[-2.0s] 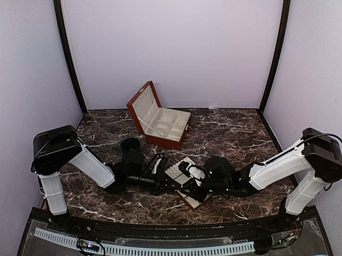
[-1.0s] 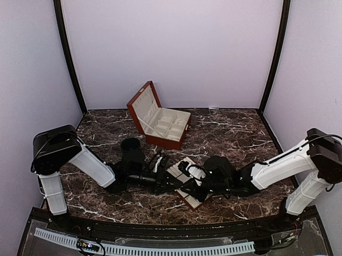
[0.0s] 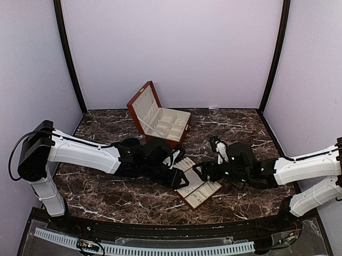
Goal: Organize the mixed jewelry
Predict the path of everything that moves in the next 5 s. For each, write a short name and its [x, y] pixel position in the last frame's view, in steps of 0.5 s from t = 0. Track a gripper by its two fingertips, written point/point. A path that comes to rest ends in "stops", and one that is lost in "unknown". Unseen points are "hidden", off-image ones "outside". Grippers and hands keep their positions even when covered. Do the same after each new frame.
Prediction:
robot's left gripper: [180, 181]/[188, 183] [176, 186]/[183, 188] [177, 186]/[181, 187] [181, 185]/[181, 186] [180, 177]/[180, 177] [177, 148]/[177, 148] [175, 140]/[175, 140] stops
robot's right gripper: [193, 167]/[208, 163] [194, 162]/[209, 159] [194, 164]/[209, 162] [193, 167]/[208, 164] [194, 161]/[208, 159] [189, 150]/[196, 151] [180, 145]/[183, 146] [175, 144]/[177, 144] [174, 143]/[175, 144] [175, 141]/[176, 142] [177, 141]/[178, 141]

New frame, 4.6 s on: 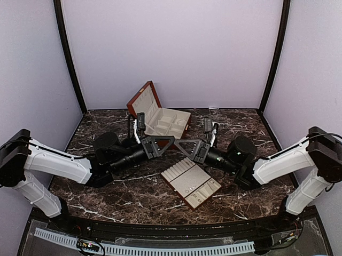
robot's left gripper: [173, 138]/[174, 138] [170, 140]/[173, 138] [158, 133]/[164, 132] [141, 121]/[147, 123] [139, 124]/[146, 126] [142, 126]/[148, 128] [162, 144]/[165, 144] [172, 150]/[172, 147] [176, 148]/[176, 146] [176, 148]/[176, 148] [176, 150]/[176, 150]
robot's right gripper: [175, 141]/[176, 142] [182, 141]/[183, 141] [190, 163]/[192, 162] [189, 185]/[191, 184] [186, 191]/[187, 191] [187, 185]/[188, 185] [183, 150]/[183, 150] [178, 141]/[179, 141] [176, 143]/[177, 142] [176, 142]/[177, 142] [177, 146]/[191, 135]

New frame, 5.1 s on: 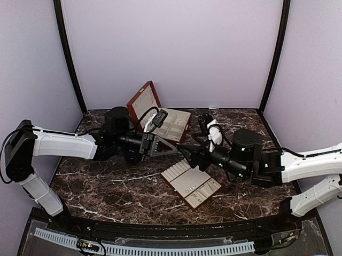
robot's left gripper: [177, 150]/[176, 150] [173, 150]/[173, 150] [171, 153]/[171, 153] [171, 155]/[171, 155] [171, 156]/[171, 156] [171, 154]/[171, 160] [154, 138]/[157, 147] [141, 120]/[147, 127] stops
robot's right gripper: [177, 146]/[191, 136] [183, 138]/[194, 132] [175, 151]/[180, 147] [169, 151]/[173, 149] [169, 151]/[171, 150] [171, 150]/[172, 149] [182, 161]/[184, 160] [185, 184]/[187, 183] [184, 190]/[186, 189] stops

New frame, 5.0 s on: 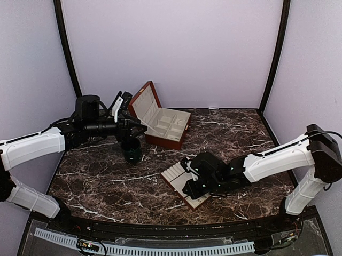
robot's left gripper: [140, 122]/[146, 128] [140, 122]/[146, 128] [140, 122]/[146, 128] [140, 122]/[146, 128] [141, 122]/[146, 129] [141, 122]/[147, 129] [143, 127]/[149, 132] [171, 163]/[176, 166] [181, 169]/[185, 170] [182, 171]/[183, 171] [181, 173]/[181, 173]
robot's right gripper: [184, 191]/[186, 190] [184, 189]/[186, 188] [181, 187]/[183, 186] [183, 185]/[185, 184] [181, 187]/[183, 186] [182, 188]/[184, 187] [184, 185]/[185, 184] [185, 166]/[186, 166] [182, 165]/[183, 165] [182, 165]/[183, 165] [178, 163]/[188, 159]

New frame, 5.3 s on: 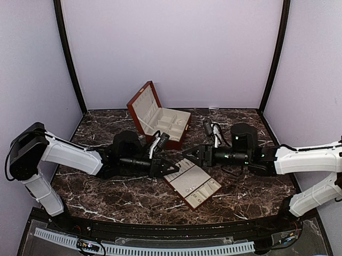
robot's left gripper: [178, 169]/[178, 169] [177, 162]/[177, 163] [178, 163]/[178, 164] [177, 164]/[177, 164] [176, 164]/[176, 164] [171, 153]/[171, 154] [169, 154]/[170, 155] [170, 155]/[170, 155] [170, 155]/[170, 156] [171, 155]/[171, 156] [168, 158]/[173, 167]
robot's right gripper: [183, 154]/[192, 153] [180, 160]/[183, 160] [177, 159]/[179, 159] [177, 159]/[178, 159] [178, 159]/[181, 158] [175, 155]/[179, 156] [170, 145]/[175, 146] [168, 154]/[173, 154] [168, 154]/[171, 154] [169, 154]/[171, 154] [175, 155]/[177, 155]

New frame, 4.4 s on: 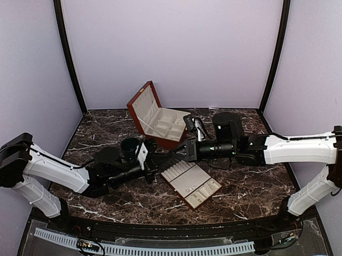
robot's left gripper: [171, 155]/[171, 156] [168, 158]/[173, 167] [159, 161]/[165, 168] [156, 161]/[161, 167] stops
robot's right gripper: [169, 154]/[171, 154] [175, 155]/[177, 155] [182, 180]/[184, 179] [184, 190]/[186, 189] stops

